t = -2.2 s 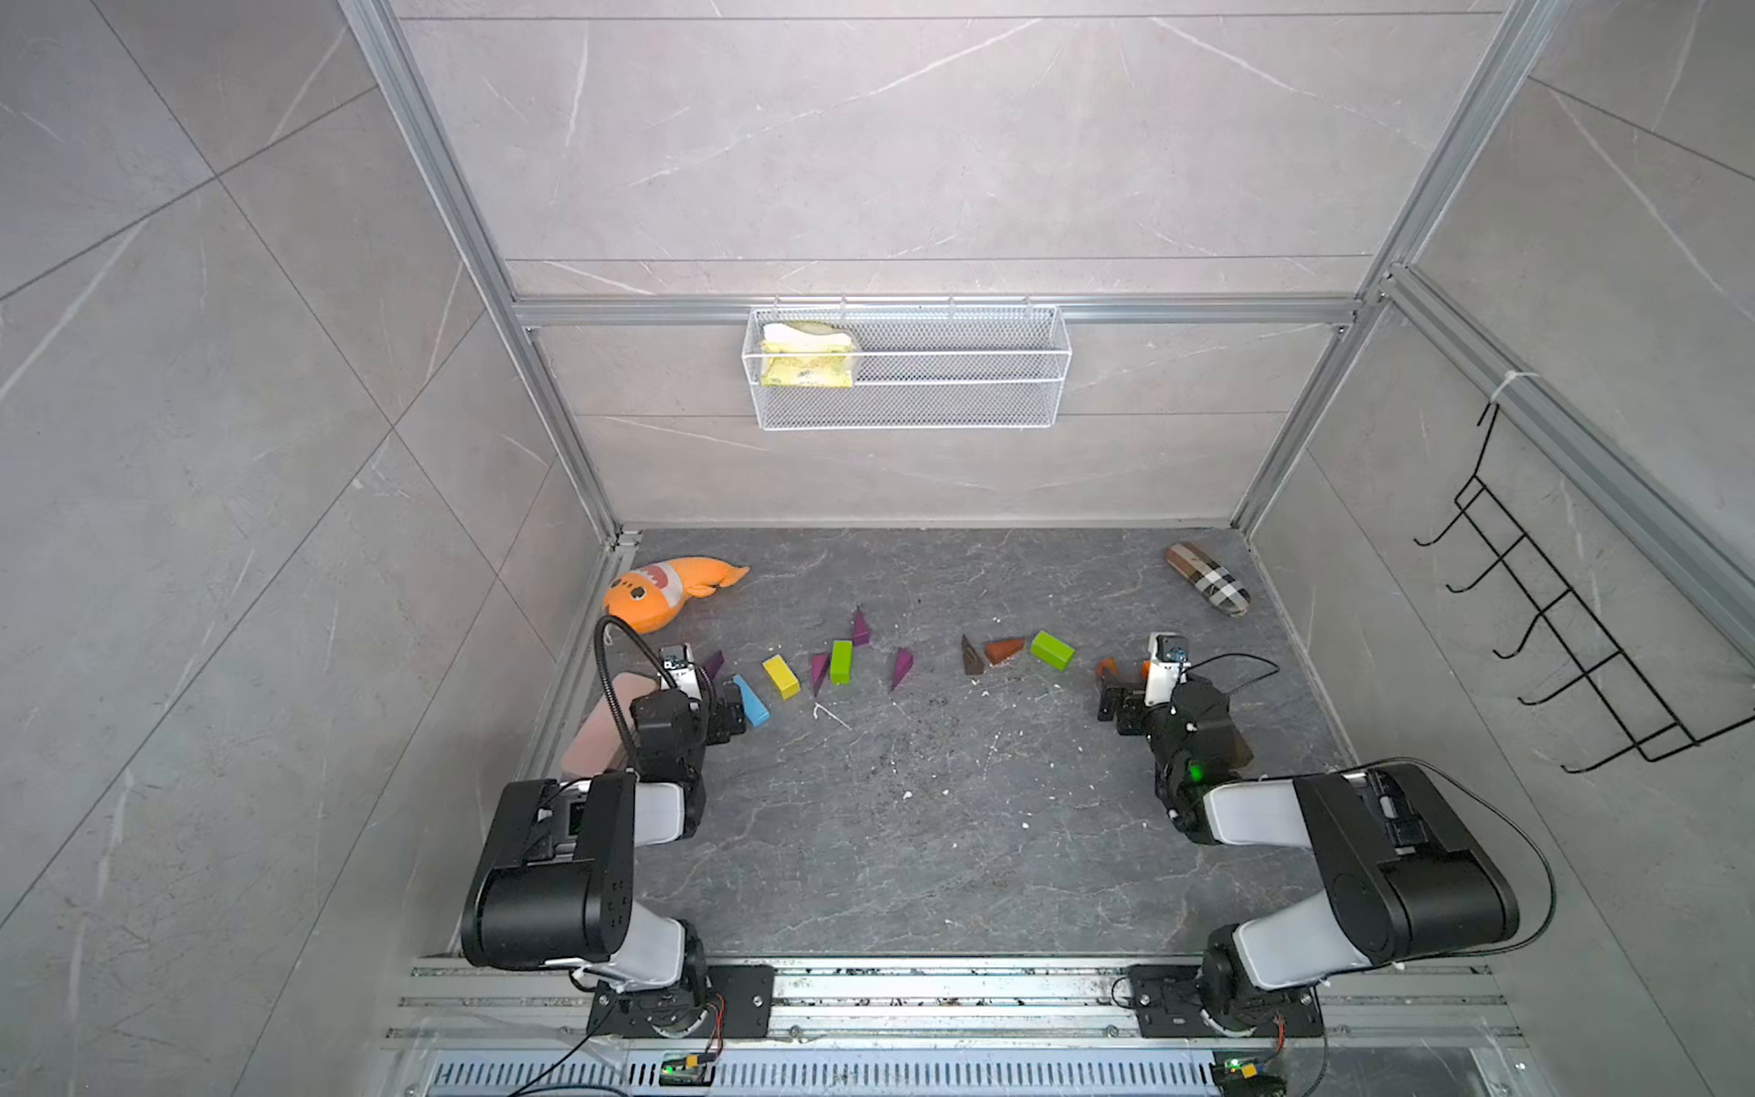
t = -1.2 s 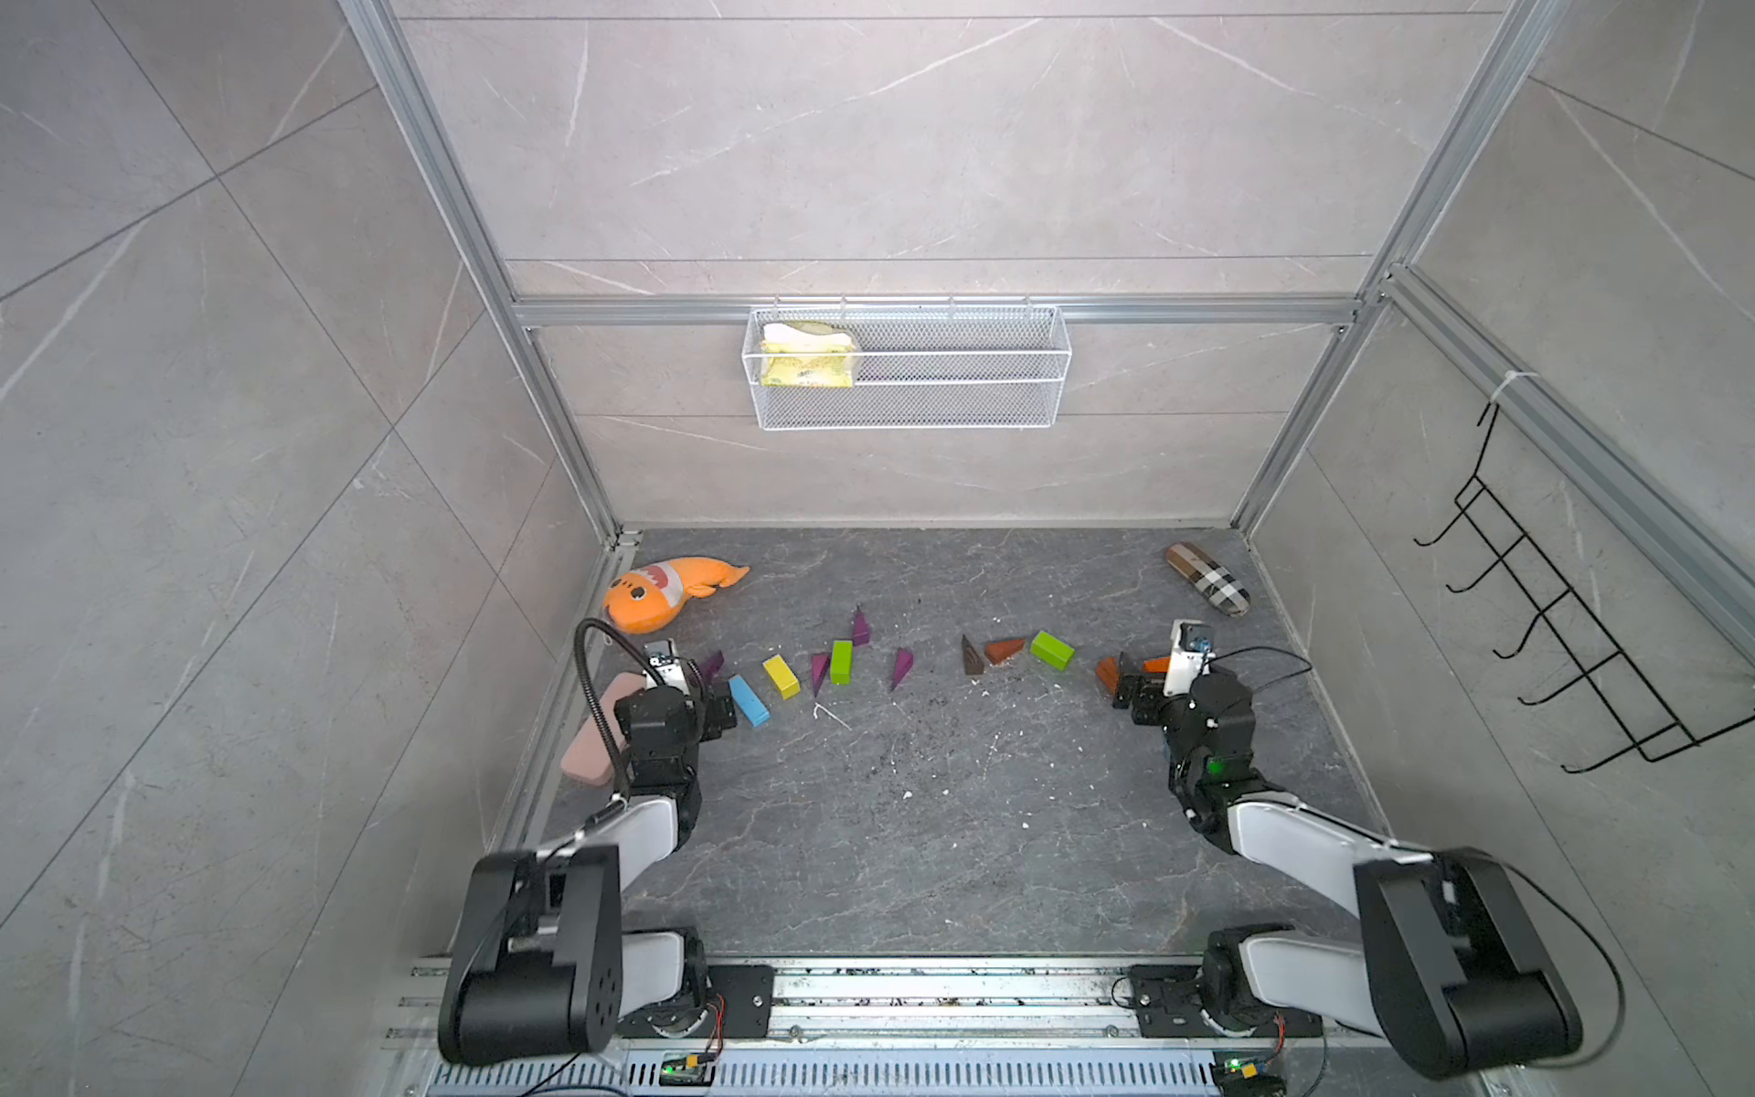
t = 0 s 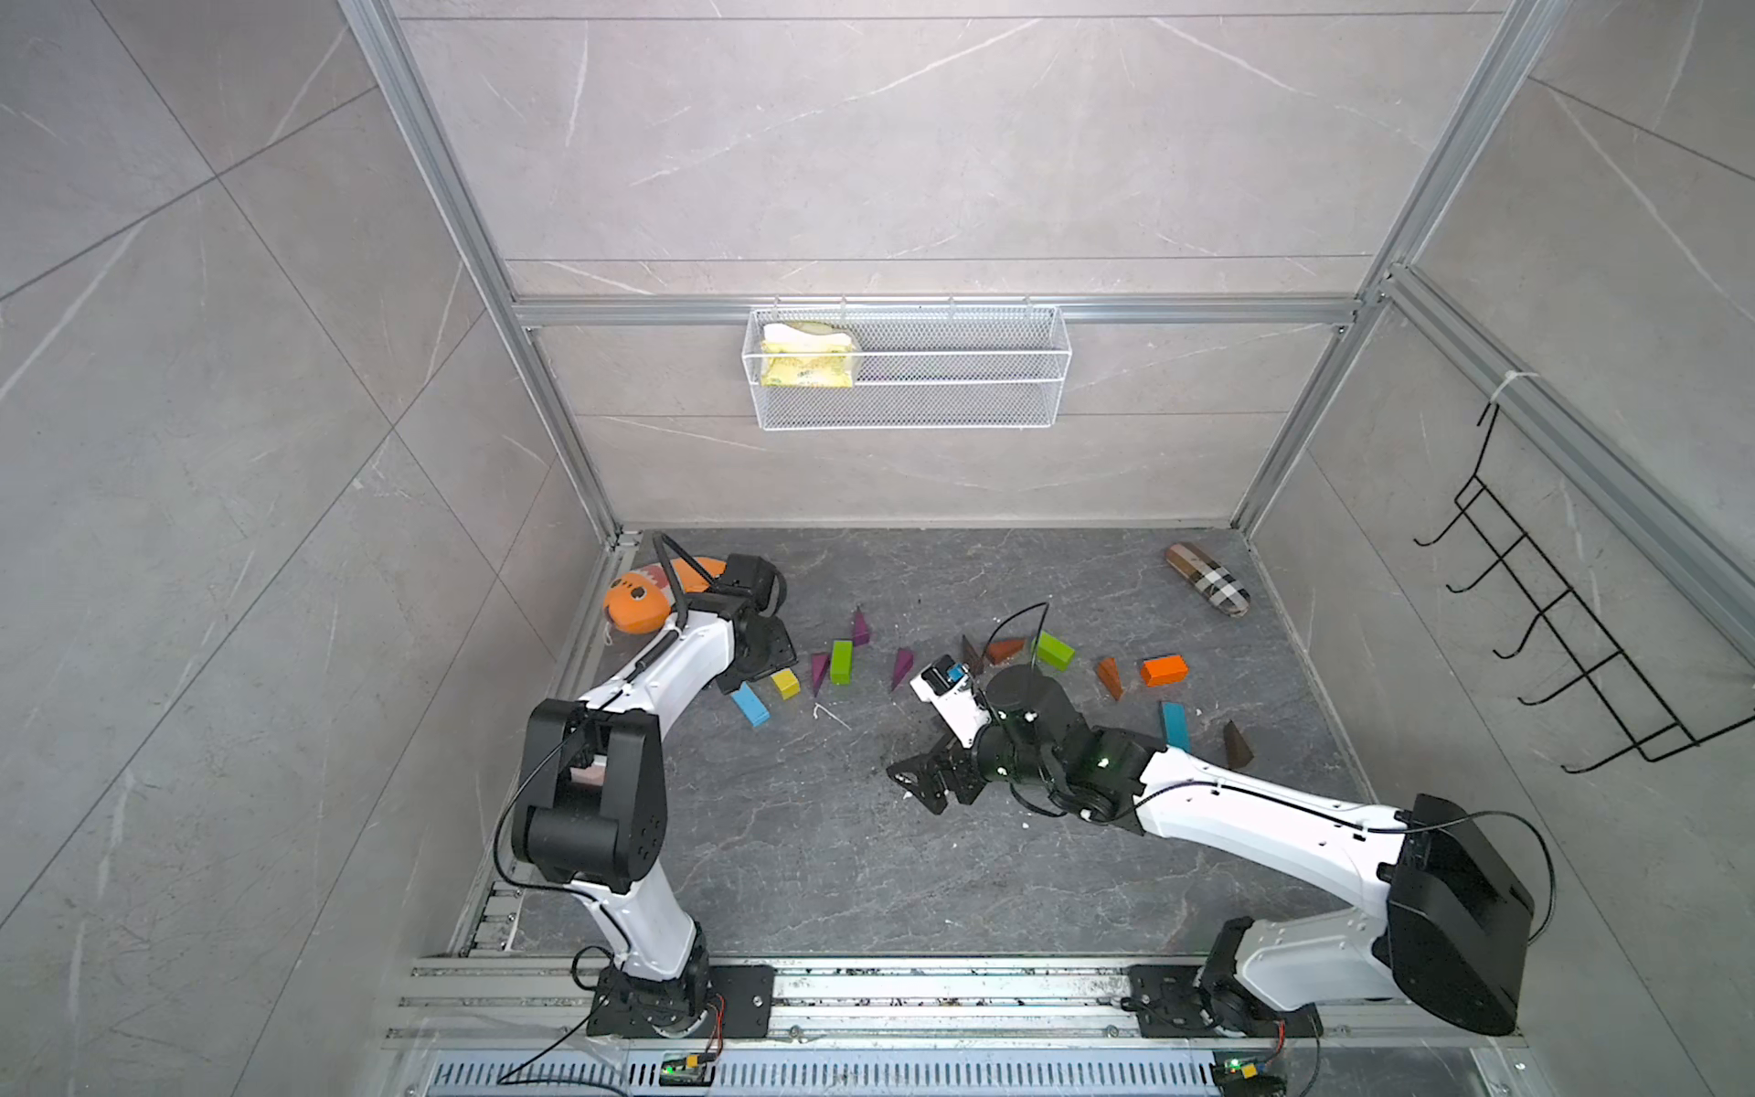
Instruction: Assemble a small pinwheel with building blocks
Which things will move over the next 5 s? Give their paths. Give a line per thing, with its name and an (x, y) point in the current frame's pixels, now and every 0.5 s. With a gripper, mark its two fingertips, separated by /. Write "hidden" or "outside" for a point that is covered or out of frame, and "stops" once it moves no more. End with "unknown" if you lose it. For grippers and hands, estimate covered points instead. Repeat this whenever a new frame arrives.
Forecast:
yellow rectangular block: (782, 675) (782, 675) (782, 675) (780, 673) hidden hidden (847, 772) stops
robot's left gripper: (741, 675)/(781, 657) (758, 679)/(792, 663) (765, 679)/(795, 665) (773, 678)/(790, 670) (794, 632)/(813, 636) (840, 728)/(843, 748) (852, 767)/(851, 787) (857, 767)/(856, 787) (858, 761)/(858, 785) (862, 744)/(862, 777) (847, 636)/(848, 698)
robot's right gripper: (889, 770)/(932, 723) (882, 784)/(923, 732) (885, 789)/(927, 737) (885, 795)/(926, 741) (917, 812)/(958, 757) (952, 842)/(988, 782) (955, 851)/(992, 791) (955, 856)/(990, 798) (955, 858)/(991, 799) (953, 857)/(989, 798) (930, 840)/(963, 777)

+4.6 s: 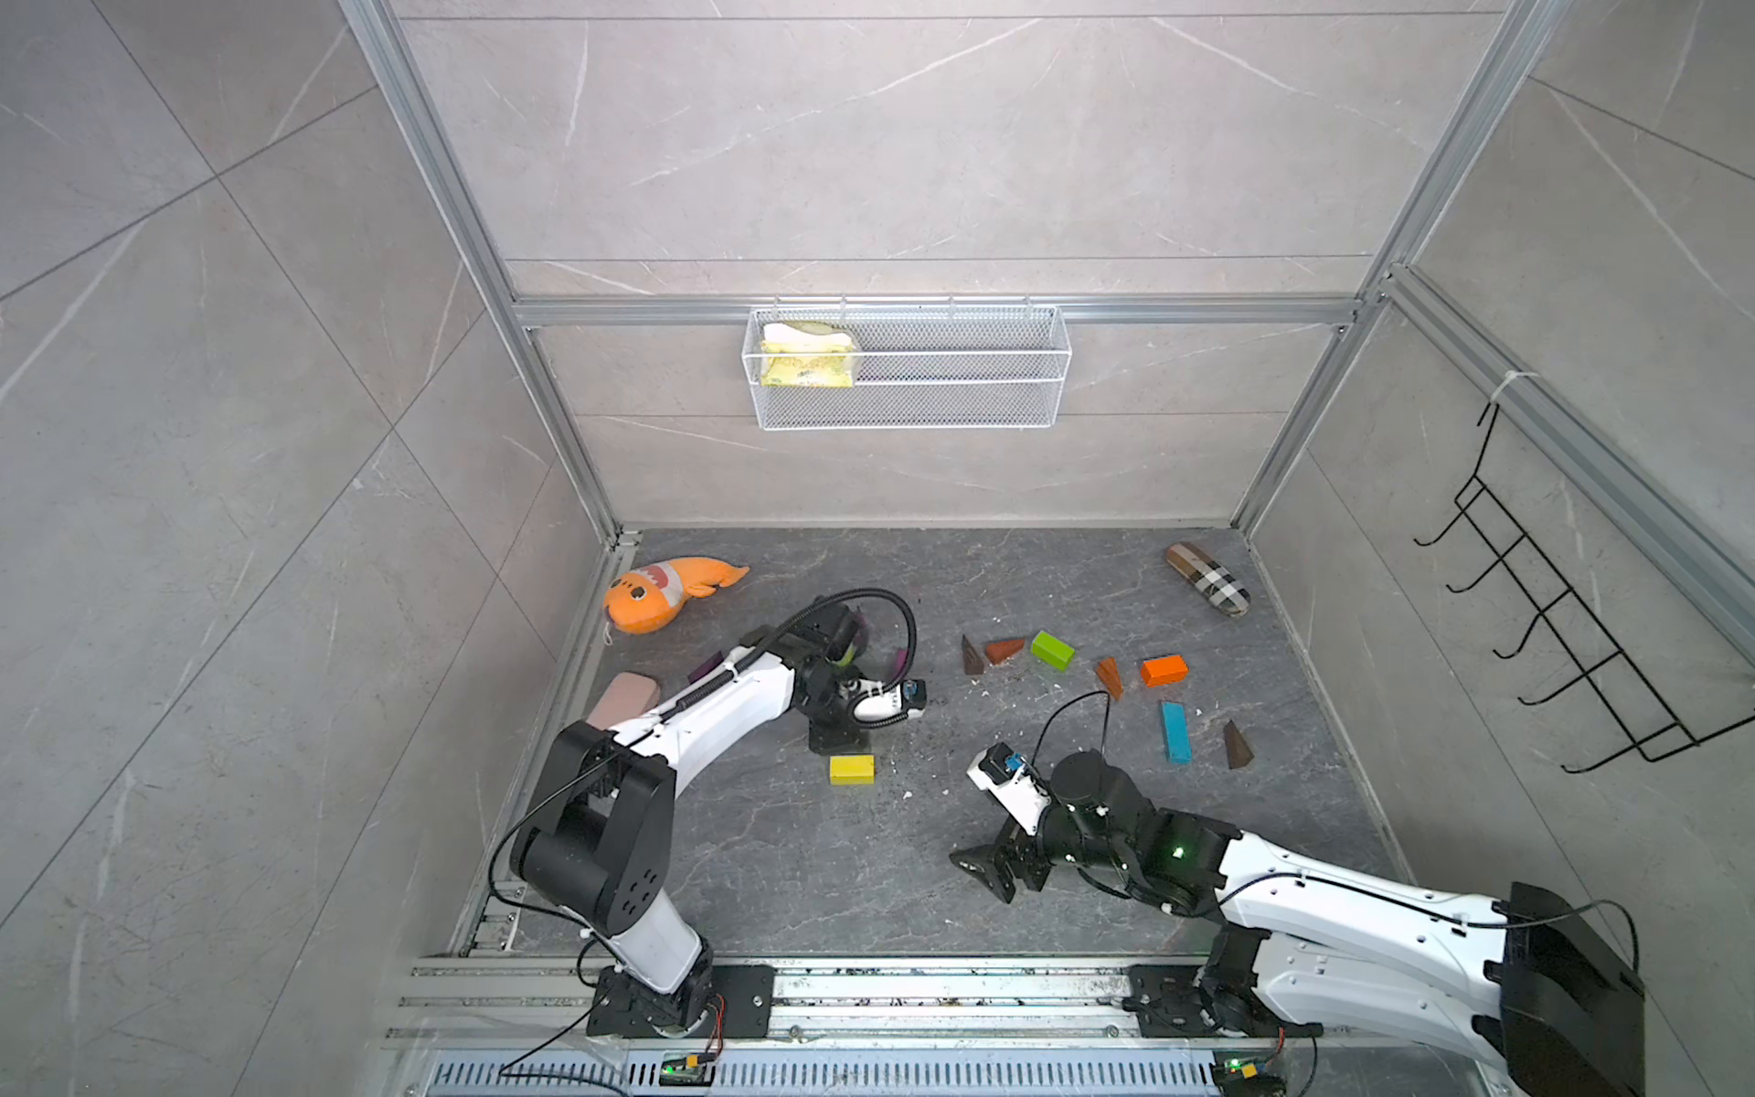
robot's left gripper: (863, 715)/(864, 751) (851, 638)/(848, 698) (849, 629)/(846, 682) (846, 633)/(844, 683) (846, 644)/(843, 687) (847, 649)/(845, 684) (852, 614)/(873, 648) (785, 759)/(833, 758) (808, 810)/(853, 804) (830, 798)/(874, 792) (827, 800)/(871, 798)

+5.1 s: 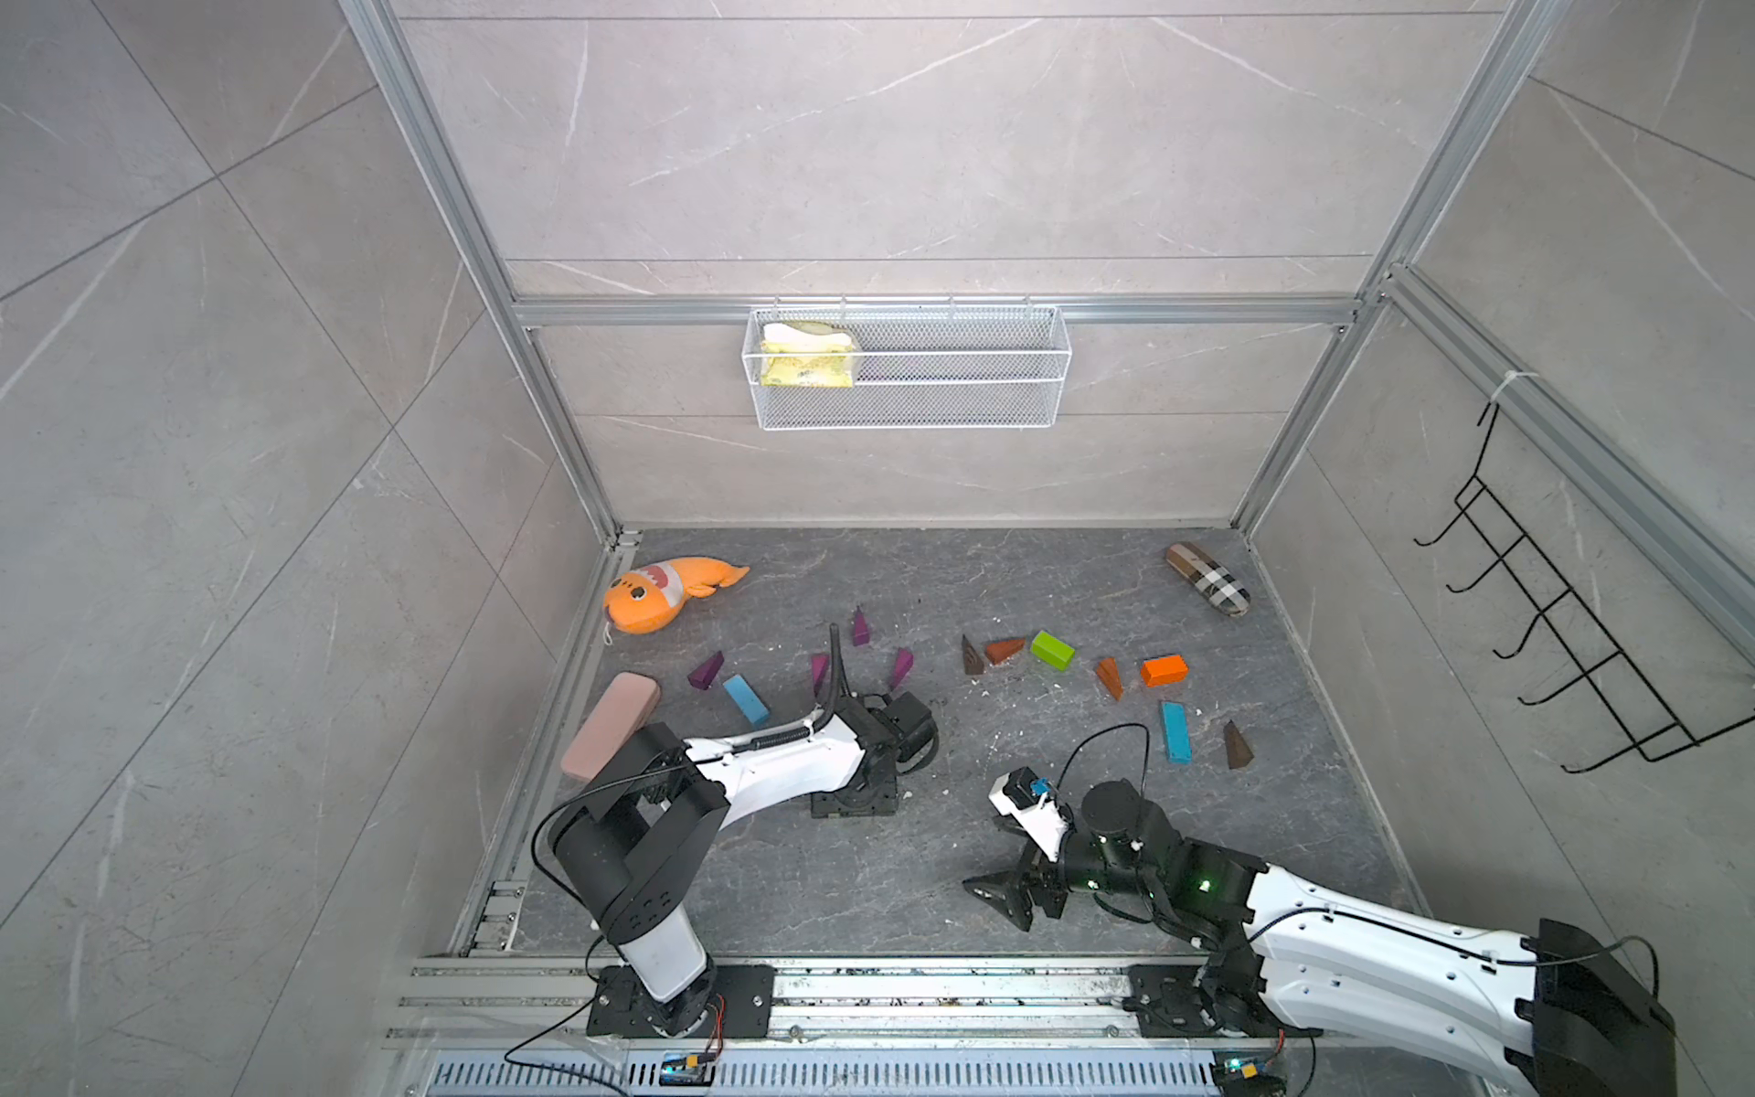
robot's left gripper: (826, 799)/(869, 797) (829, 798)/(872, 795) (829, 796)/(871, 794) (828, 793)/(871, 790) (824, 792)/(873, 789) (823, 790)/(873, 788) (825, 789)/(873, 788) (822, 788)/(875, 786) (814, 738)/(873, 740) (763, 651)/(818, 663) (808, 644)/(845, 670)
robot's right gripper: (964, 885)/(994, 824) (964, 888)/(992, 827) (963, 890)/(991, 829) (963, 892)/(990, 832) (961, 894)/(989, 833) (960, 897)/(987, 837) (958, 897)/(984, 837) (957, 899)/(983, 838) (952, 888)/(978, 827) (885, 803)/(920, 743) (923, 777)/(969, 743)

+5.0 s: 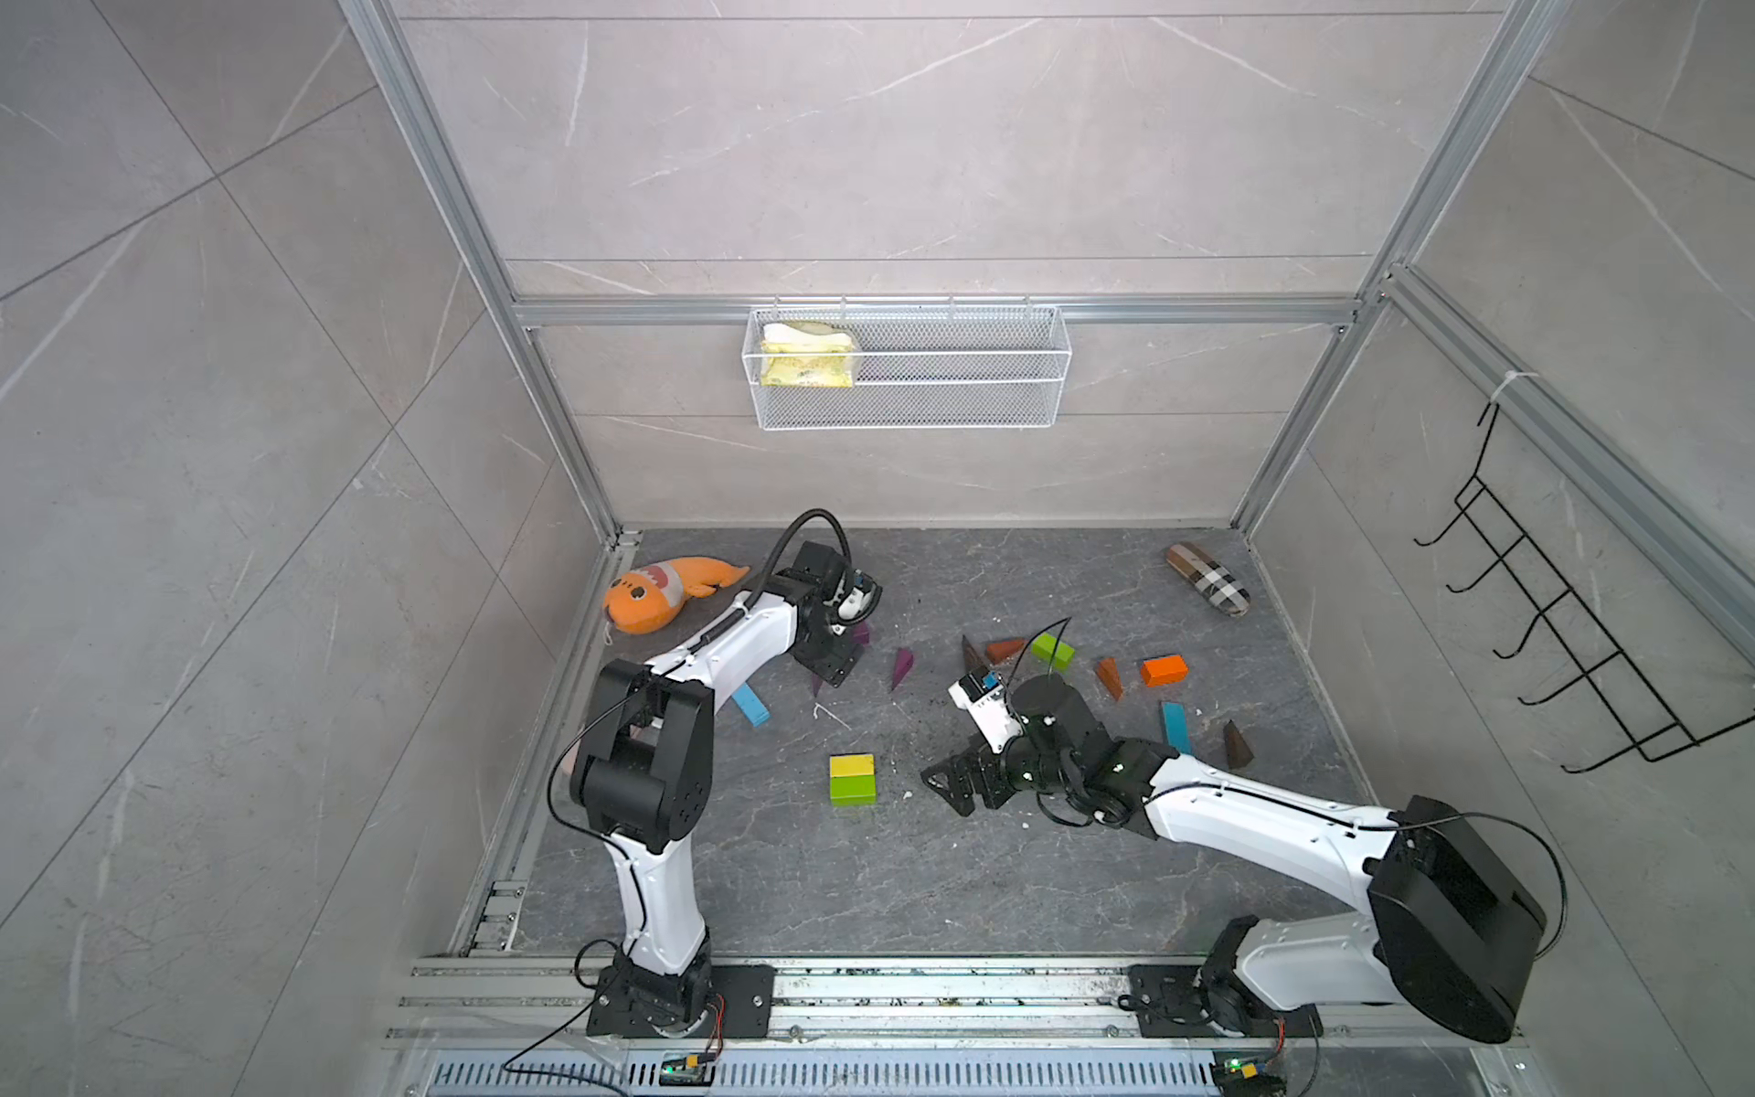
robot's left gripper: (808, 644)/(845, 670) (809, 644)/(840, 667) (808, 652)/(835, 672) (807, 660)/(831, 676) (808, 660)/(828, 673) (809, 662)/(824, 672) (809, 668)/(822, 672) (783, 698)/(797, 693) (806, 713)/(818, 706) (814, 720)/(827, 713) (811, 738)/(824, 731)
robot's right gripper: (923, 777)/(969, 743) (932, 781)/(978, 749) (935, 787)/(981, 756) (935, 786)/(981, 755) (937, 788)/(983, 757) (938, 791)/(984, 760) (938, 794)/(984, 763) (926, 790)/(966, 754) (937, 816)/(970, 770) stops

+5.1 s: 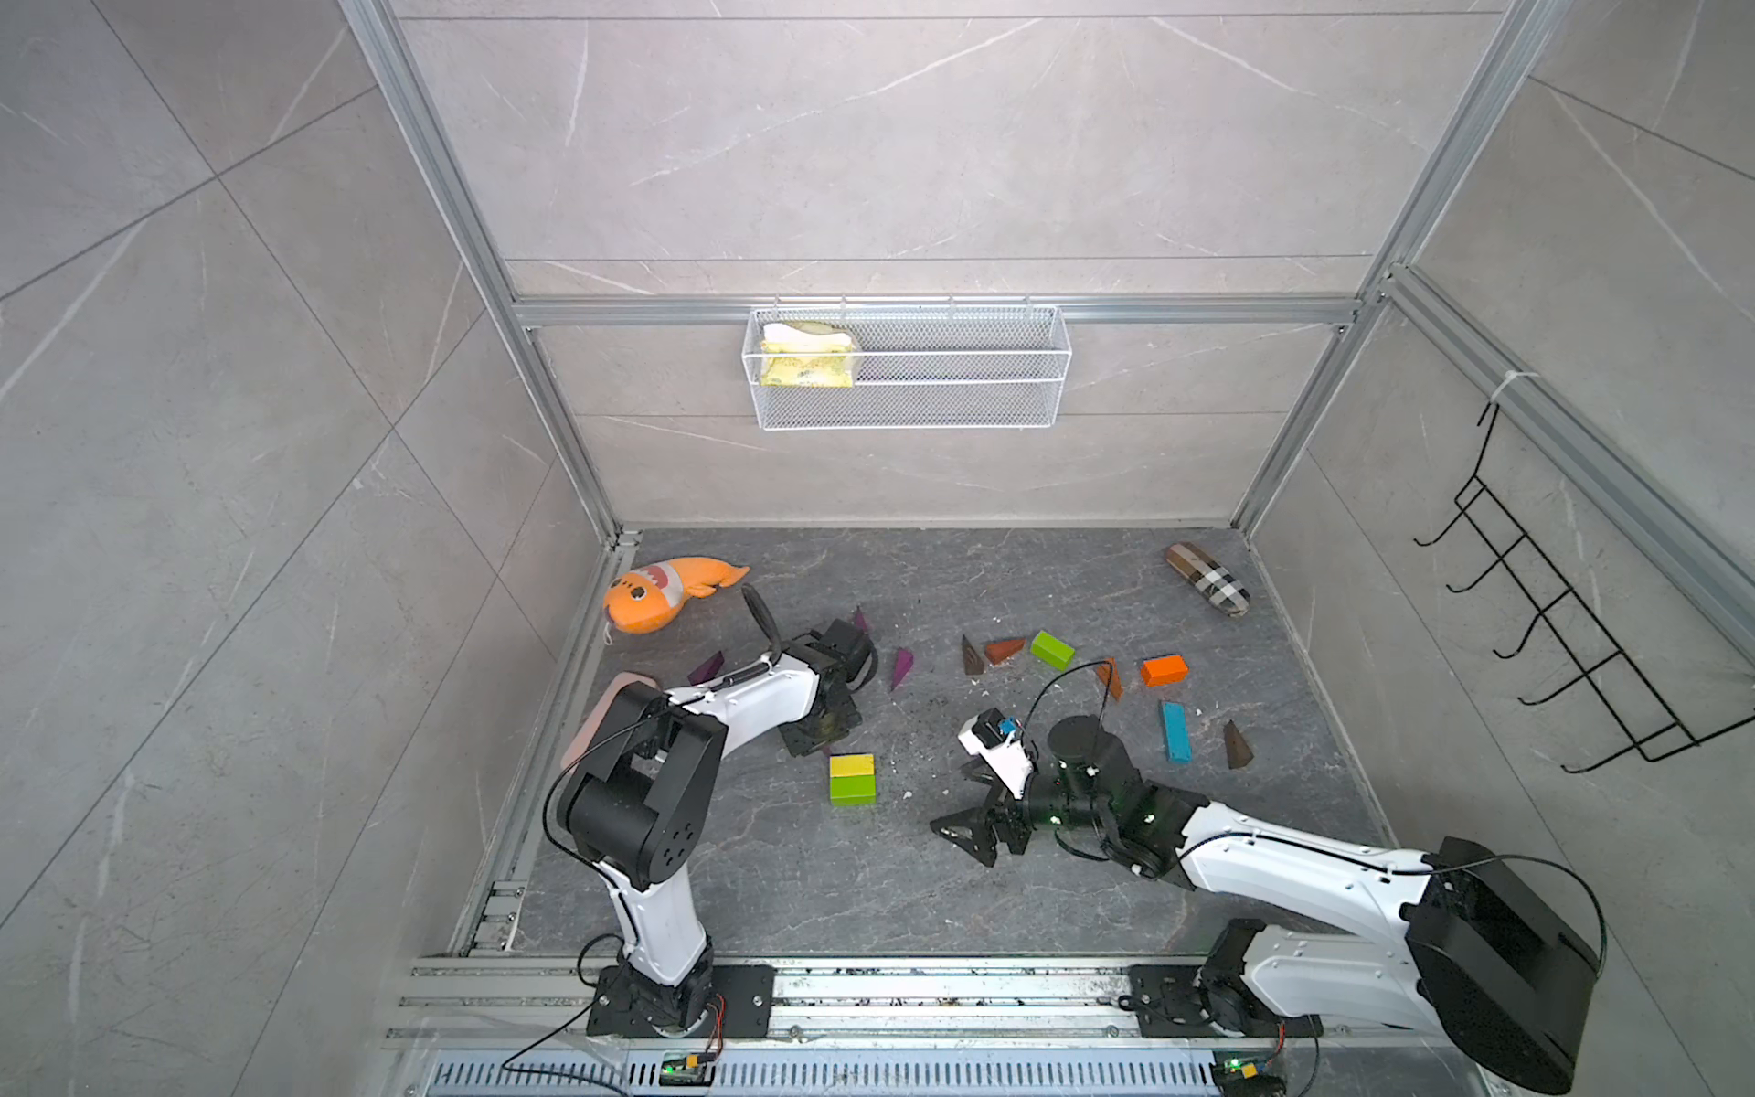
robot's left gripper: (811, 738)/(824, 731) (807, 740)/(829, 730) (803, 741)/(829, 729) (780, 684)/(814, 676) (719, 629)/(752, 636) (690, 658)/(718, 669) (690, 661)/(715, 675) (691, 657)/(714, 673) (695, 673)/(716, 688) stops
robot's right gripper: (932, 826)/(960, 773) (932, 827)/(960, 773) (932, 827)/(960, 773) (927, 829)/(955, 777) (871, 773)/(898, 721) (878, 794)/(903, 741) stops

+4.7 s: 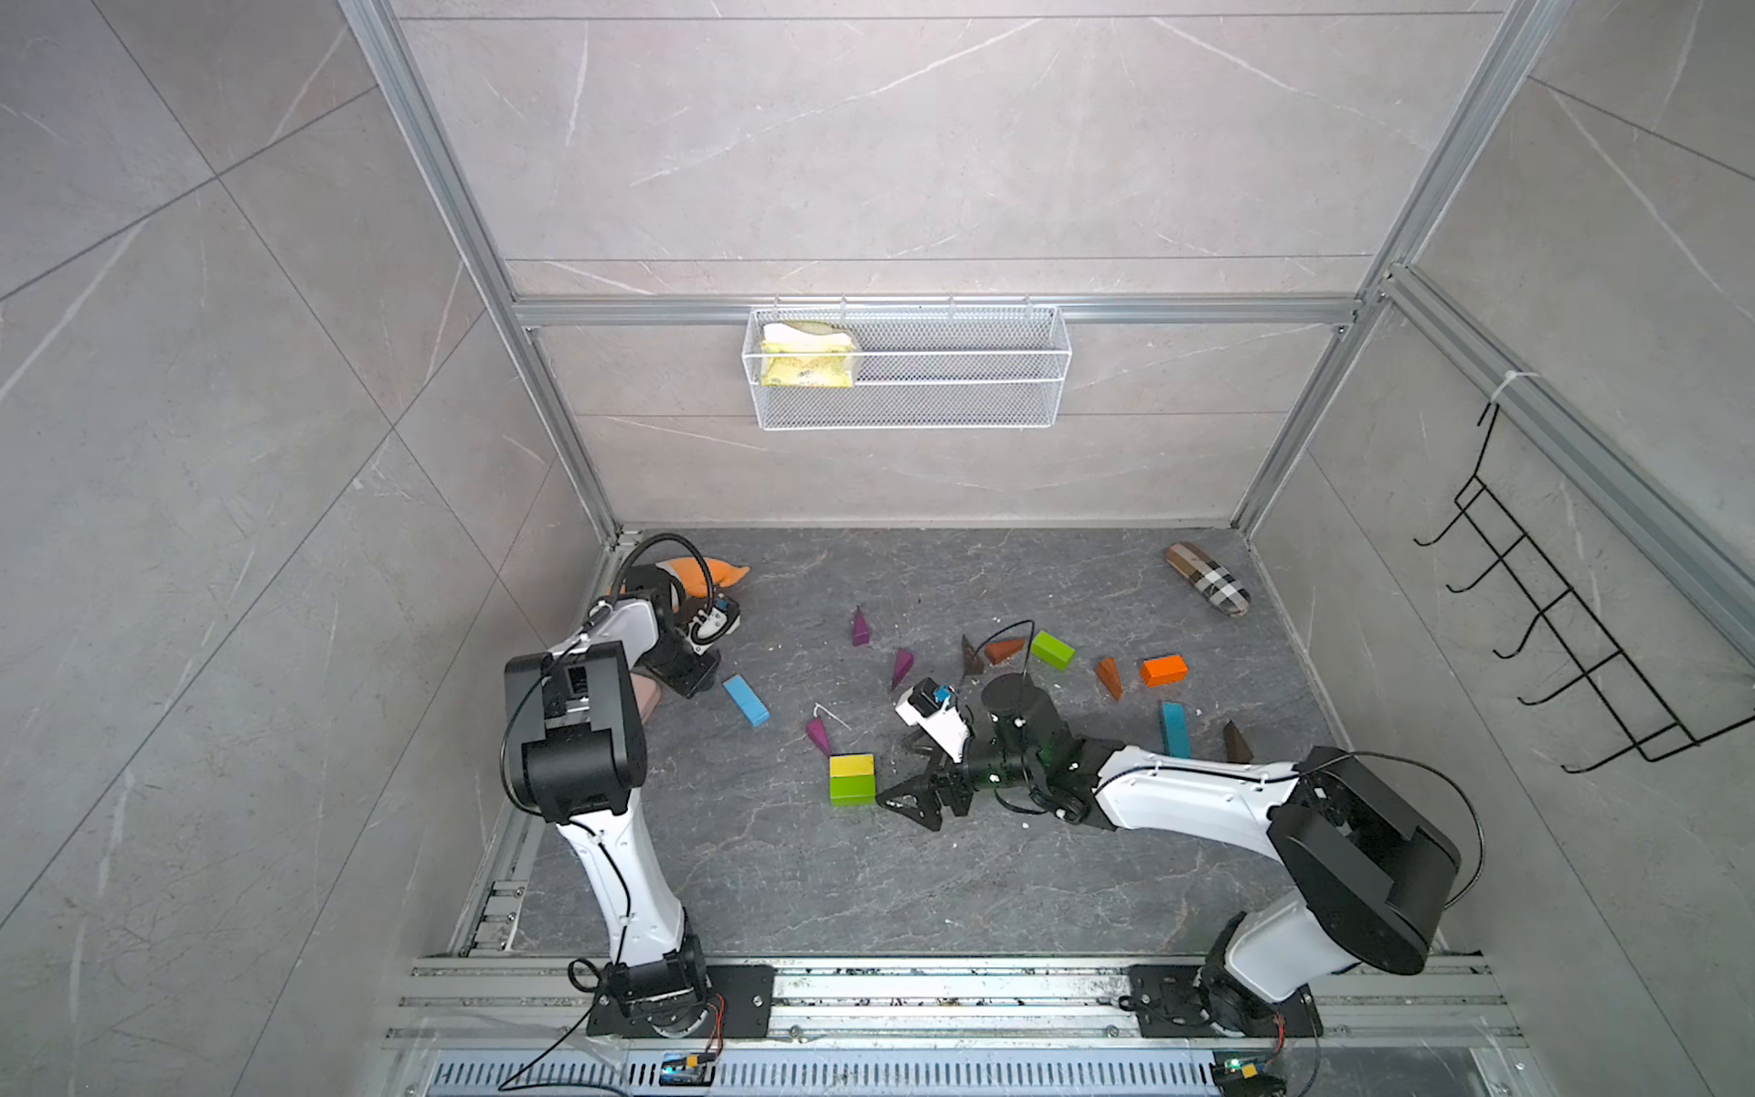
robot's left gripper: (698, 678)/(709, 686) (695, 674)/(707, 682) (761, 717)/(771, 729) (779, 767)/(788, 781) (783, 811)/(788, 828) stops
robot's right gripper: (877, 800)/(901, 747) (879, 797)/(902, 742) (898, 820)/(920, 764) (921, 850)/(942, 794) (920, 856)/(940, 794) stops

